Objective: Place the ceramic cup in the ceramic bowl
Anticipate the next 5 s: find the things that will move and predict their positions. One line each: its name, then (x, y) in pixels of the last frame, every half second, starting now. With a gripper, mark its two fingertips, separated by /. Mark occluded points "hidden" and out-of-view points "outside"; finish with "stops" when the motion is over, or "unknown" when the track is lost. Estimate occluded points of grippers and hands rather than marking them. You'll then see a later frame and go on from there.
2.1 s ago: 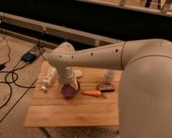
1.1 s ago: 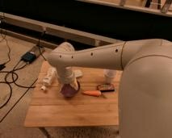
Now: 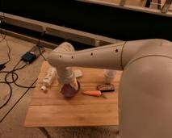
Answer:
white cup: (110, 75) (110, 75) (110, 75) (110, 75) (110, 75) (110, 75) (110, 75) (110, 75) (109, 75) (107, 75) (99, 76)
robot's right gripper: (61, 91)/(78, 89) (61, 91)/(78, 89) (66, 87)/(82, 86) (76, 80)/(91, 78) (84, 75)/(98, 73) (93, 70)/(107, 68) (99, 72)/(113, 71) (99, 73)/(112, 73) (99, 74)/(109, 74) (98, 76)/(100, 76) (92, 74)/(93, 74)

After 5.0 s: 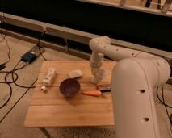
white cup: (99, 76) (90, 74) (82, 74) (75, 78) (72, 81) (71, 83) (70, 84) stops
robot's right gripper: (92, 74)/(93, 74) (83, 74)/(84, 74) (74, 77)/(75, 76) (69, 81)/(70, 81) (66, 85)/(67, 84) (64, 87)/(65, 86) (64, 91)/(70, 85) (60, 94)/(72, 81) (58, 94)/(71, 80) (57, 90)/(71, 77) (60, 81)/(77, 72)

